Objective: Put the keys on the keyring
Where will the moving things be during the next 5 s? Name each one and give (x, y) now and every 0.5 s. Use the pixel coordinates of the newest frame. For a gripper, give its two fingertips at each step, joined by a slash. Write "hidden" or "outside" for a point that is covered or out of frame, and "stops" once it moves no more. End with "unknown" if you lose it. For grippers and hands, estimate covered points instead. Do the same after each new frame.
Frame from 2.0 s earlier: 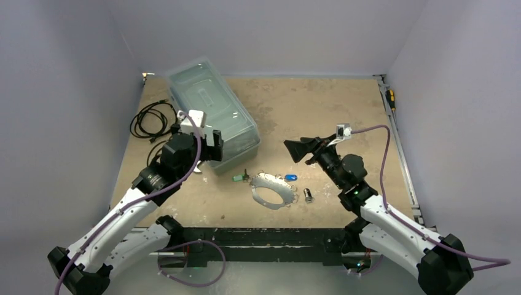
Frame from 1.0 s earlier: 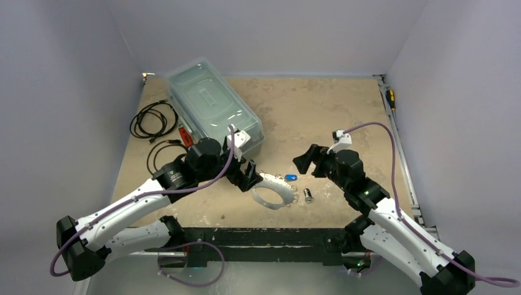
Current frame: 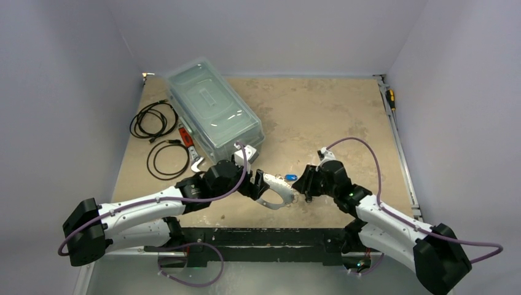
large metal keyring plate: (273, 191) (273, 191) (273, 191) (273, 191) (273, 189) (273, 186) (272, 182) (272, 177) (271, 172) (266, 173) (263, 184)
key with blue tag: (289, 177) (289, 177) (289, 177) (289, 177) (289, 176) (290, 175) (290, 176) (288, 176) (286, 177) (278, 186) hidden
robot's left gripper: (253, 174)/(268, 185) (254, 174)/(268, 185) (254, 174)/(268, 185) (254, 174)/(268, 185) (253, 174)/(268, 186) (253, 174)/(268, 185) (252, 169)/(267, 180) (245, 159)/(262, 173) (238, 153)/(254, 172) (243, 162)/(254, 184) (247, 168)/(253, 189)
robot's right gripper: (293, 185)/(300, 185) (292, 187)/(298, 188) (292, 187)/(297, 188) (292, 188)/(296, 188) (294, 189)/(294, 189) (294, 188)/(294, 188) (294, 183)/(294, 183) (292, 168)/(292, 168) (286, 157)/(286, 156) (270, 168)/(270, 168) (262, 176)/(262, 176)

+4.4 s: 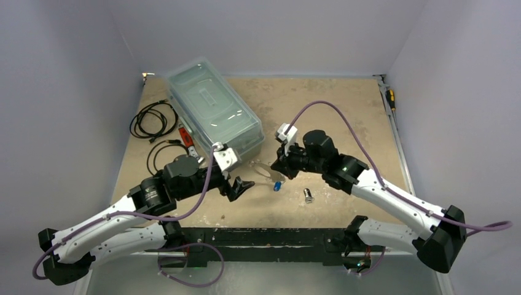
large metal keyring plate: (266, 172) (264, 183) (261, 193) (258, 201) (256, 207) (257, 208) (260, 209) (263, 208) (261, 209) (254, 197) (250, 197)
key with green tag: hidden hidden (255, 203) (254, 207) (252, 209) (254, 213) (256, 213) (253, 215) (256, 211) (247, 201) (244, 206)
robot's left gripper: (242, 161)/(254, 182) (247, 169)/(253, 189) (244, 166)/(250, 185) (248, 171)/(252, 188) (253, 178)/(254, 193) (254, 182)/(254, 196) (256, 188)/(255, 195) (256, 188)/(256, 195) (257, 191)/(257, 192) (248, 180)/(248, 181) (241, 178)/(241, 179)
robot's right gripper: (272, 166)/(272, 166) (262, 177)/(262, 177) (259, 176)/(259, 176) (259, 182)/(259, 182) (259, 188)/(259, 188) (260, 191)/(260, 191) (257, 192)/(257, 192) (257, 192)/(257, 192) (257, 191)/(257, 191) (255, 186)/(253, 172) (251, 177)/(252, 161)

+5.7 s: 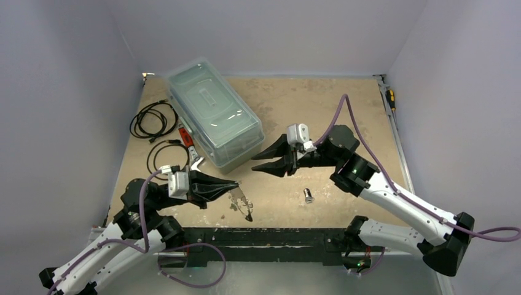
large metal keyring plate: (242, 202) (240, 199) (235, 196) (235, 195) (238, 198) (241, 199) (245, 196) (255, 197) (257, 203) (254, 204) (252, 200)
key with green tag: (234, 206) (240, 204) (235, 203) (235, 201) (238, 202) (239, 203) (243, 200) (254, 203) (258, 208) (260, 209) (260, 205)
robot's left gripper: (238, 182)/(238, 183) (235, 177)/(235, 178) (233, 176)/(234, 177) (233, 174)/(233, 176) (233, 174)/(233, 176) (233, 172)/(234, 179) (230, 165)/(235, 185) (243, 173)/(246, 189) (251, 180)/(252, 192) (255, 182)/(255, 192) (256, 184)/(256, 190)
robot's right gripper: (251, 168)/(251, 159) (248, 181)/(245, 170) (242, 179)/(239, 169) (236, 182)/(234, 175) (234, 179)/(234, 177) (235, 181)/(235, 181) (242, 178)/(242, 178) (257, 181)/(257, 181) (259, 188)/(259, 187) stops

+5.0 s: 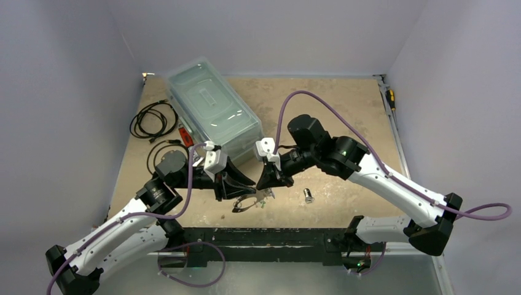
large metal keyring plate: (252, 200) (253, 204) (249, 195) (243, 190) (238, 192) (234, 194) (233, 195) (236, 196) (234, 196) (234, 197) (240, 198)
key with green tag: (260, 205) (253, 208) (247, 203) (239, 199) (235, 196) (233, 199) (231, 200) (235, 199) (233, 199) (233, 199) (243, 200)
key with blue tag: hidden (265, 189) (247, 179) hidden hidden hidden hidden hidden hidden hidden hidden
robot's left gripper: (256, 184)/(256, 190) (254, 185)/(254, 186) (243, 177)/(243, 178) (233, 173)/(234, 174) (232, 171)/(233, 173) (230, 171)/(230, 172) (228, 171)/(229, 172) (228, 171)/(229, 173) (227, 171)/(227, 172) (225, 166)/(228, 174) (226, 164)/(231, 178)
robot's right gripper: (257, 187)/(257, 187) (255, 185)/(255, 185) (254, 182)/(253, 166) (245, 175)/(245, 166) (238, 176)/(236, 168) (238, 177)/(236, 170) (233, 179)/(231, 173) (231, 178)/(230, 175) (228, 176)/(228, 175) (228, 176)/(228, 176) (234, 174)/(234, 174)

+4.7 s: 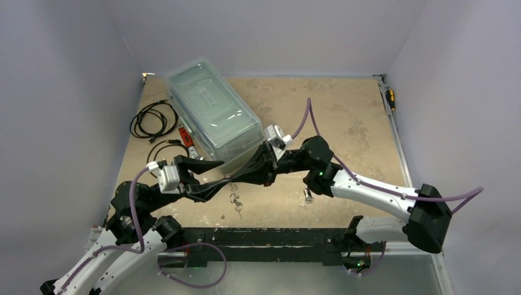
large metal keyring plate: (236, 200) (243, 197) (251, 200) (256, 203) (258, 204) (258, 201) (252, 196) (247, 195) stops
key with green tag: (234, 201) (250, 200) (252, 204) (255, 207) (258, 208) (258, 204) (250, 201) (244, 201) (248, 200) (246, 199) (245, 198)
key with blue tag: hidden hidden (258, 186) (258, 186) hidden hidden hidden (247, 177) hidden hidden hidden
robot's left gripper: (225, 162)/(231, 177) (231, 166)/(235, 179) (244, 175)/(245, 186) (250, 180)/(251, 189) (255, 183)/(255, 187) (254, 184)/(254, 185) (247, 177)/(247, 178) (243, 175)/(244, 177) stops
robot's right gripper: (230, 178)/(230, 178) (241, 176)/(241, 176) (252, 180)/(252, 180) (255, 180)/(255, 180) (256, 182)/(256, 182) (254, 182)/(254, 181) (249, 180)/(248, 163) (251, 175)/(250, 162) (246, 179)/(245, 170) stops

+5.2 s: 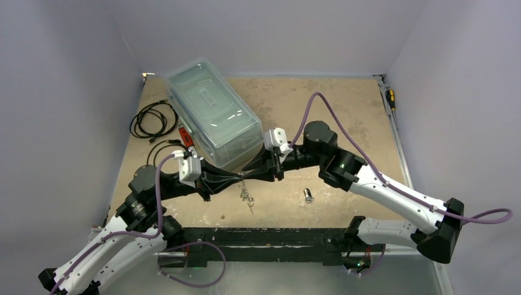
large metal keyring plate: (247, 196) (246, 194) (245, 185) (263, 157) (290, 131) (309, 120) (320, 122) (321, 125) (320, 128) stops
key with green tag: (245, 198) (245, 197) (237, 195) (264, 162) (299, 153) (318, 139) (325, 143) (323, 145) (320, 146) stops
key with blue tag: hidden hidden hidden hidden hidden (325, 137) (339, 139) hidden hidden hidden hidden
robot's left gripper: (242, 176)/(242, 177) (241, 176)/(241, 177) (236, 161)/(243, 184) (231, 152)/(242, 171) (247, 157)/(259, 167) (273, 176)/(285, 188) (306, 200)/(312, 211) (322, 200)/(326, 210) (315, 196)/(319, 205) (314, 195)/(316, 201) (314, 196)/(315, 198)
robot's right gripper: (243, 176)/(242, 170) (241, 176)/(241, 175) (243, 168)/(243, 168) (266, 134)/(266, 134) (300, 114)/(300, 114) (323, 110)/(323, 110) (335, 111)/(335, 111) (340, 111)/(340, 111) (337, 112)/(337, 112) (332, 113)/(333, 113) (331, 113)/(331, 113)

